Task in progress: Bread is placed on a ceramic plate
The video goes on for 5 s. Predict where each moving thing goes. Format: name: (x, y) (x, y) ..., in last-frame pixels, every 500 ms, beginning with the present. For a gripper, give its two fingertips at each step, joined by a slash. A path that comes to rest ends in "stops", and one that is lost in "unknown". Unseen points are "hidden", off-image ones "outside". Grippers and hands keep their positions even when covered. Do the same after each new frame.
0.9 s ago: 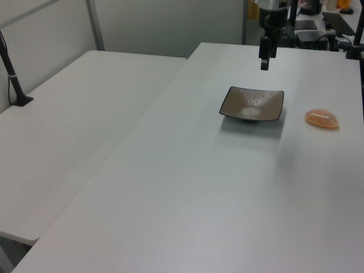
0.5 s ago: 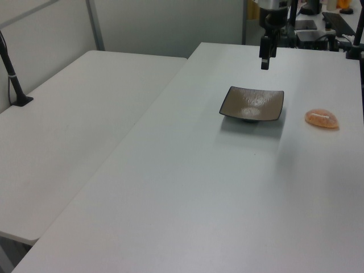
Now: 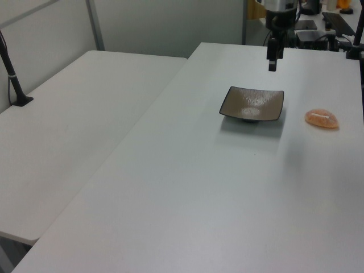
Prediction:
oval bread roll: (322, 119) (322, 119) (322, 119) (322, 119) (322, 119) (321, 117) (314, 102) (291, 78) (260, 86) (252, 101) (251, 106)
gripper: (279, 59)/(272, 71) (315, 72)/(311, 84) (326, 97)/(321, 109) (326, 102)/(321, 113) (325, 110)/(320, 120) (322, 116)/(321, 118) (316, 99)/(315, 101) (292, 72)/(291, 74) (259, 85)/(257, 87) (256, 95)/(251, 100) (258, 89)/(248, 100)

